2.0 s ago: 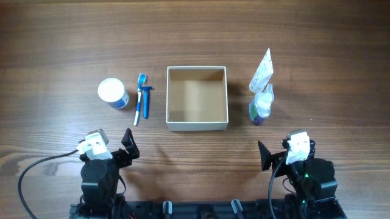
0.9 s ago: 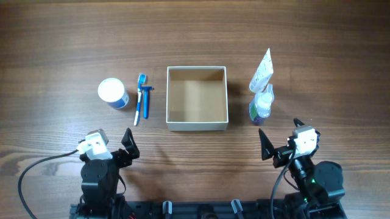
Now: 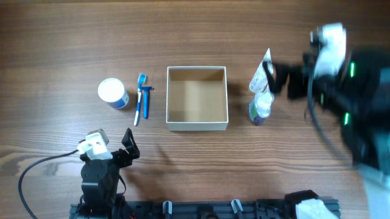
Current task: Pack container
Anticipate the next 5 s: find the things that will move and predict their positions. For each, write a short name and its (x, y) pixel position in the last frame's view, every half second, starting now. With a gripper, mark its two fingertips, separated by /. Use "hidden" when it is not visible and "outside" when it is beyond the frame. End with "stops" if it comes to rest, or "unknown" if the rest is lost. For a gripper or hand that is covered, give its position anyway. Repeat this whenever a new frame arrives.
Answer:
white tube: (261, 74) (261, 74) (261, 74) (260, 73) (258, 71) (256, 69) (256, 70) (255, 69) (253, 64) (235, 68) (222, 72)
robot's right gripper: (266, 60)/(303, 54) (255, 47)/(286, 50) (261, 61)/(273, 62) (269, 61)/(269, 61) (268, 54)/(269, 54) (281, 22)/(281, 23) (253, 48)/(282, 51) (262, 59)/(262, 59) (273, 45)/(274, 45) (236, 63)/(237, 63) (221, 65)/(222, 64)

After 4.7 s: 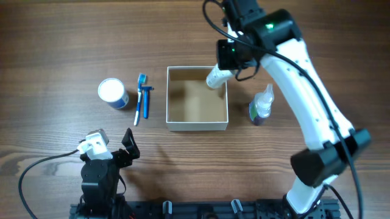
clear pump bottle: (261, 106) (261, 106) (261, 106) (261, 106) (261, 106) (261, 106) (262, 105) (242, 103) (218, 101) (218, 104) (216, 107)
robot's right gripper: (226, 61)/(227, 61) (223, 64)/(224, 64) (216, 64)/(236, 60) (257, 64)/(293, 67) (253, 98)/(279, 102) (255, 101)/(271, 104) (259, 101)/(271, 103) (243, 94)/(257, 92) (215, 90)/(228, 88) (215, 96)/(228, 93) (212, 86)/(242, 82)

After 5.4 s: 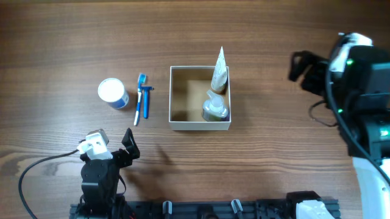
white jar with blue label: (113, 93) (113, 93) (113, 93) (113, 93) (114, 93) (116, 85) (120, 66) (168, 70) (193, 90) (196, 89) (197, 88)
robot's left gripper: (100, 138)/(129, 130) (99, 133)/(128, 125) (90, 122)/(120, 111) (85, 84)/(117, 72) (99, 95)/(125, 84) (107, 95)/(125, 88) (110, 68)/(131, 62) (178, 70)/(200, 73) (184, 87)/(204, 91) (184, 86)/(211, 91) (165, 66)/(197, 72)
robot's right gripper: (296, 56)/(330, 70) (293, 55)/(322, 70) (278, 69)/(306, 82) (276, 73)/(303, 85) stops

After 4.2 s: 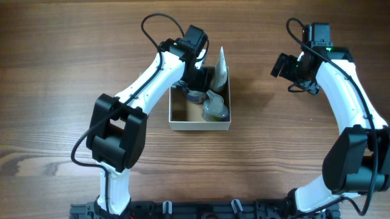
blue and white toothbrush: hidden hidden hidden (139, 99) (139, 99) (139, 99) (135, 100) (132, 97) (171, 80) (185, 96) (181, 97)
robot's left gripper: (187, 84)/(208, 88) (181, 87)/(209, 92) (130, 70)/(164, 72) (119, 104)/(142, 101) (123, 99)/(143, 98) (126, 98)/(141, 97) (132, 99)/(138, 99) (132, 96)/(133, 96) (171, 76)/(172, 76) (185, 91)/(185, 91) (178, 95)/(185, 96)
robot's right gripper: (276, 73)/(303, 85) (276, 73)/(303, 85) (276, 73)/(303, 85) (276, 73)/(303, 85) (276, 73)/(303, 85) (276, 73)/(303, 85) (276, 72)/(303, 85) (277, 65)/(303, 78) stops

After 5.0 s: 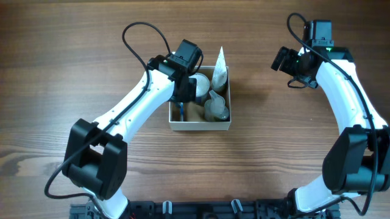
blue razor: hidden hidden hidden (146, 102) (146, 102) (146, 102) (159, 93) (181, 78) (178, 90) (176, 101) (175, 103)
robot's left gripper: (178, 95)/(185, 96) (156, 81)/(177, 80) (131, 97)/(148, 94) (139, 99)/(152, 98) (143, 99)/(148, 98) (144, 99)/(147, 99) (142, 96)/(142, 96) (182, 70)/(183, 70) (176, 84)/(184, 85) (145, 71)/(171, 72) (79, 80)/(124, 76)

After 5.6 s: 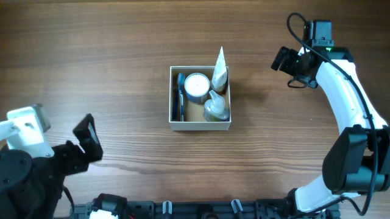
robot's left gripper: (44, 124)/(92, 114) (70, 119)/(105, 106) (92, 133)/(122, 123) (94, 136)/(123, 126) stops
robot's right gripper: (277, 64)/(303, 77) (277, 64)/(303, 77) (277, 64)/(303, 77) (277, 64)/(303, 77) (277, 64)/(303, 77) (277, 64)/(303, 77) (276, 54)/(305, 67) (299, 61)/(340, 62) (288, 111)/(326, 108) (280, 132)/(314, 130) (274, 132)/(306, 130)

